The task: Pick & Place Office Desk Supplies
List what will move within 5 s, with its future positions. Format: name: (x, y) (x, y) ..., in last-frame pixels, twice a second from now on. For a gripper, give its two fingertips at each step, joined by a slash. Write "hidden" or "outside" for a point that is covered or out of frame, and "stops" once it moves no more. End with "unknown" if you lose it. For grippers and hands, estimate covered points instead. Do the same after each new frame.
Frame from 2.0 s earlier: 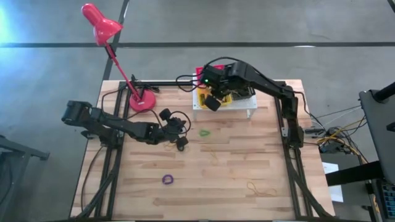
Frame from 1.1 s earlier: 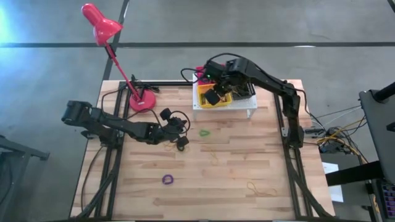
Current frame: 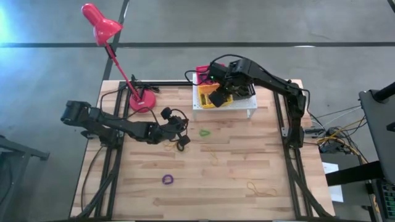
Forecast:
robot's right gripper: (223, 93)/(226, 91) (207, 90)/(211, 87) (219, 109)/(219, 106) (214, 102)/(214, 102) (209, 95)/(209, 95) (209, 93)/(209, 93) (213, 94)/(213, 94) (214, 94)/(214, 94) (211, 71)/(211, 71) (210, 77)/(210, 77) (209, 73)/(209, 73)

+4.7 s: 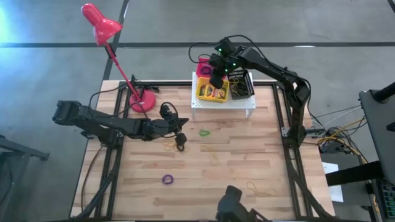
robot's right gripper: (210, 76)/(210, 76) (210, 74)/(210, 74) (211, 78)/(211, 78) (211, 77)/(211, 77) (207, 76)/(207, 75) (208, 80)/(208, 80) (209, 80)/(209, 80) (214, 75)/(214, 75) (251, 85)/(251, 85) (247, 141)/(247, 141) (252, 191)/(253, 184)

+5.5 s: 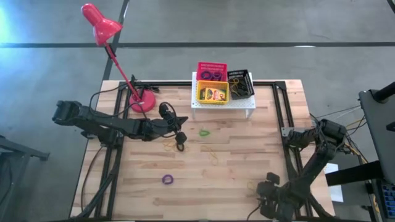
yellow rubber band: (260, 191) (255, 189) (242, 167) (234, 121) (240, 79) (238, 86) (239, 88) stops
robot's right gripper: (258, 199)/(259, 192) (257, 192)/(257, 192) (235, 171)/(235, 171) (231, 109)/(231, 109) (238, 76)/(238, 76) (240, 84)/(241, 83) (228, 107)/(230, 102) (218, 144)/(219, 139) (206, 140)/(209, 133) (205, 137)/(206, 131) (205, 141)/(205, 138)

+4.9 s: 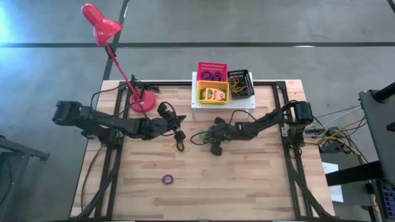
green hair tie: (204, 136) (208, 146) (209, 143) (209, 141) (208, 142) (205, 137) (210, 141) (212, 143) (209, 142) (209, 119) (211, 69)
robot's left gripper: (186, 116)/(186, 116) (187, 121)/(187, 121) (187, 127)/(187, 127) (186, 127)/(186, 127) (186, 127)/(186, 127) (193, 131)/(194, 133) (208, 134)/(208, 140) (212, 140)/(211, 145) (210, 144)/(210, 145) (206, 126)/(206, 127) (207, 66)/(207, 67)
robot's right gripper: (205, 139)/(205, 136) (204, 147)/(204, 147) (207, 141)/(207, 140) (208, 140)/(210, 134) (207, 141)/(207, 139) (201, 133)/(201, 132) (208, 137)/(208, 137) (210, 140)/(210, 140) (212, 143)/(212, 141) (230, 133)/(233, 127) (231, 126)/(234, 122)

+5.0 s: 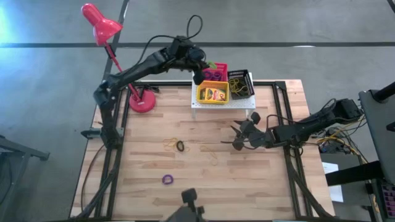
green hair tie: (211, 65) (206, 75) (208, 78) hidden hidden hidden hidden hidden hidden hidden hidden
robot's left gripper: (207, 66)/(207, 66) (202, 76)/(202, 77) (205, 81)/(205, 82) (204, 75)/(206, 80) (185, 73)/(185, 73) (189, 76)/(190, 76) (193, 73)/(193, 73) (196, 69)/(196, 69) (196, 68)/(196, 68) (195, 62)/(196, 62) (202, 59)/(203, 59)
robot's right gripper: (231, 126)/(233, 122) (229, 125)/(232, 122) (229, 126)/(232, 122) (229, 126)/(232, 122) (229, 126)/(232, 122) (230, 125)/(232, 121) (251, 76)/(255, 74) (250, 83)/(254, 81) (250, 87)/(253, 85) (254, 83)/(257, 81) (249, 98)/(252, 95)

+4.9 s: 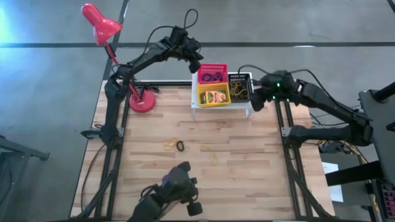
yellow rubber band: (211, 154) (211, 154) (211, 154) (211, 154) (211, 154) (211, 154) (211, 154) (216, 155) (227, 136) (235, 100) (236, 88)
robot's left gripper: (202, 58)/(202, 58) (203, 62)/(203, 62) (204, 64)/(204, 64) (204, 71)/(204, 71) (190, 122)/(190, 122) (181, 136)/(181, 136) (180, 135)/(180, 135) (181, 131)/(181, 131) stops
robot's right gripper: (250, 93)/(253, 91) (246, 106)/(248, 104) (246, 106)/(248, 103) (240, 120)/(242, 116) (226, 137)/(226, 132) (214, 151)/(215, 146) (208, 153)/(210, 147) (216, 156)/(216, 156) (222, 144)/(222, 144) (238, 84)/(238, 84) (244, 84)/(244, 83)

